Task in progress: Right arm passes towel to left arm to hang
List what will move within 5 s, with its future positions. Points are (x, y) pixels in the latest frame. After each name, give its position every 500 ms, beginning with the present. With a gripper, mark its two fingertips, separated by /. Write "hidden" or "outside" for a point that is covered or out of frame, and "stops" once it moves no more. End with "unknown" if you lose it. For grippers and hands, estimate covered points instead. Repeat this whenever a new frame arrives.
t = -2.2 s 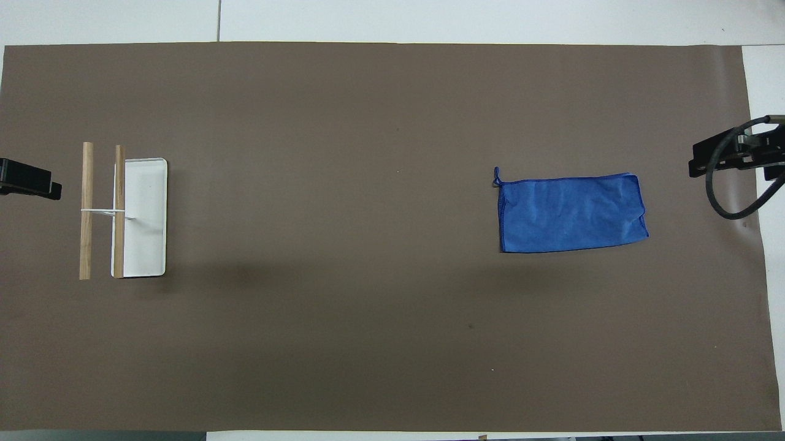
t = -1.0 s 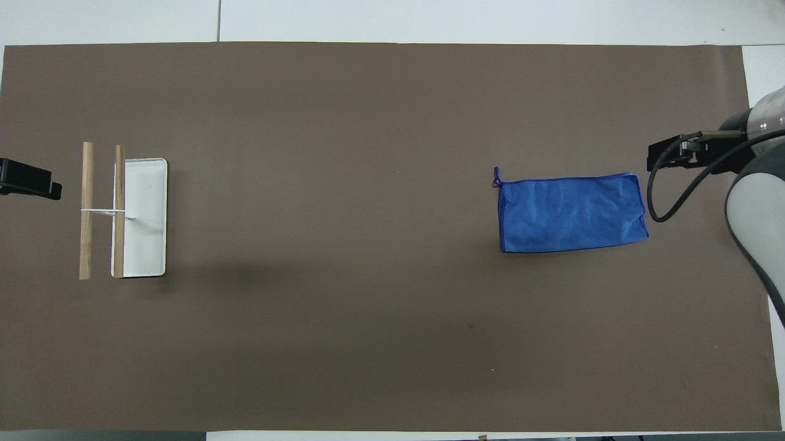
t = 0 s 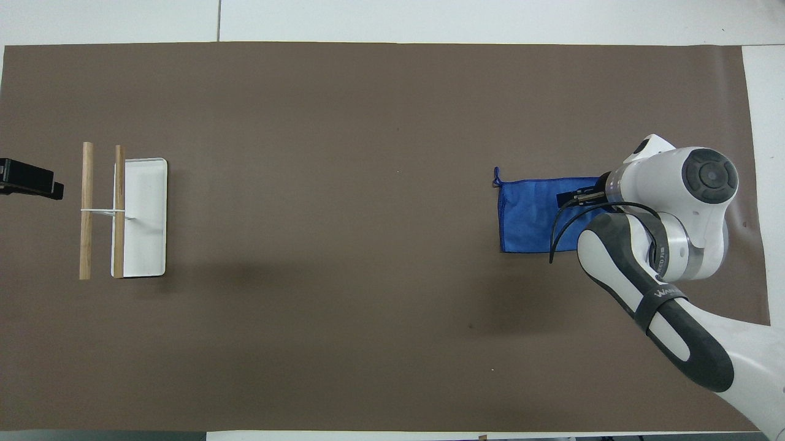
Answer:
blue towel: (572, 213) (573, 213) (575, 214) (572, 210) (541, 173) (439, 141) (339, 134) (308, 137) (290, 142) (280, 147) (279, 152)
robot's left gripper: (59, 191)/outside (59, 191)/outside (59, 191)/outside (59, 191)/outside (59, 191)/outside (70, 186)/(11, 194) (116, 198)/(63, 219) (171, 180)/(133, 216) (207, 156)/(187, 206) (252, 118)/(249, 175) (291, 112)/(294, 167)
robot's right gripper: (605, 192)/(563, 199) (611, 200)/(571, 209) (595, 203)/(580, 206) (592, 202)/(586, 203) (559, 161)/(553, 160) (460, 109)/(456, 102) (349, 118)/(346, 110) (329, 116)/(326, 106) (311, 120)/(310, 111) (302, 129)/(300, 120) (297, 135)/(294, 126)

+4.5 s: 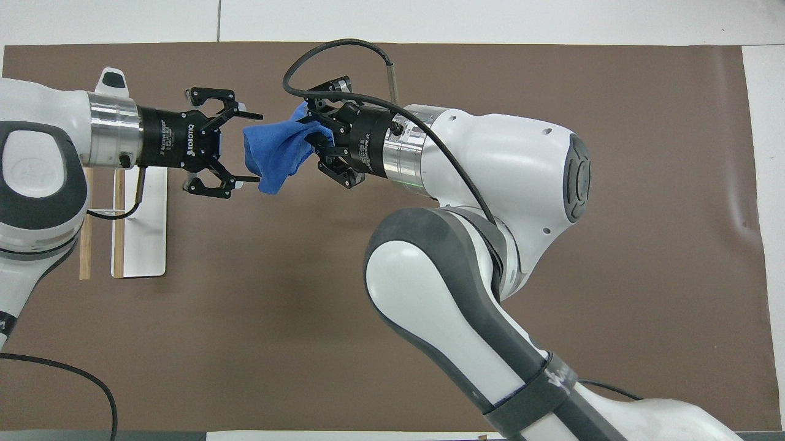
blue towel: (280, 147) (279, 153) (280, 153) (273, 161) (259, 164) (228, 159) (196, 166) (172, 176) (128, 189) (107, 187) (95, 186)
robot's left gripper: (257, 117)/(254, 174) (292, 113)/(295, 167) (297, 141)/(298, 147) (283, 148)/(283, 149) (237, 138)/(237, 139) (192, 131)/(191, 132) (161, 130)/(159, 131) (135, 144)/(134, 145) (73, 159)/(72, 160) (13, 156)/(13, 157) outside
robot's right gripper: (302, 130)/(300, 120) (297, 135)/(294, 126) (300, 134)/(297, 125) (321, 133)/(312, 108) (464, 113)/(429, 75) (580, 126)/(531, 111) (672, 149)/(613, 143) (746, 200)/(675, 194) (737, 204)/(668, 197) (764, 205)/(690, 197) (764, 199)/(690, 195)

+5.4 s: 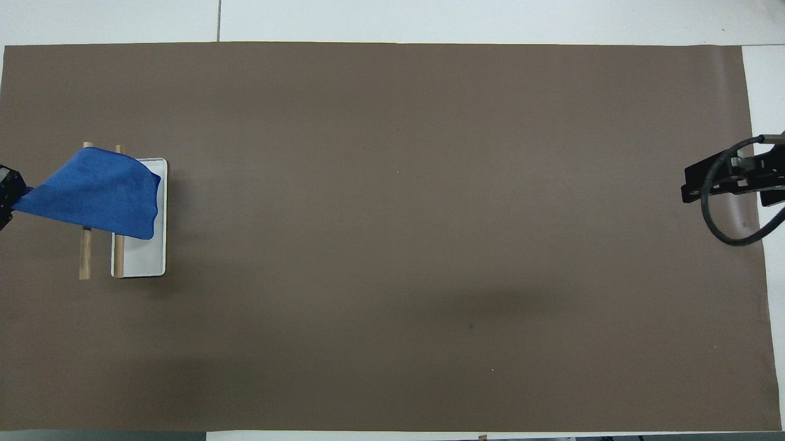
blue towel: (101, 192) (119, 197) stops
robot's left gripper: (26, 189)/(25, 190) (30, 189)/(21, 208) (12, 146)/outside (73, 137)/(21, 163) (95, 173)/(38, 183) (80, 177)/(21, 183) (78, 180)/(19, 184) (87, 174)/(27, 175) (82, 181)/(22, 182) (77, 192)/(15, 193) (70, 197)/(7, 198)

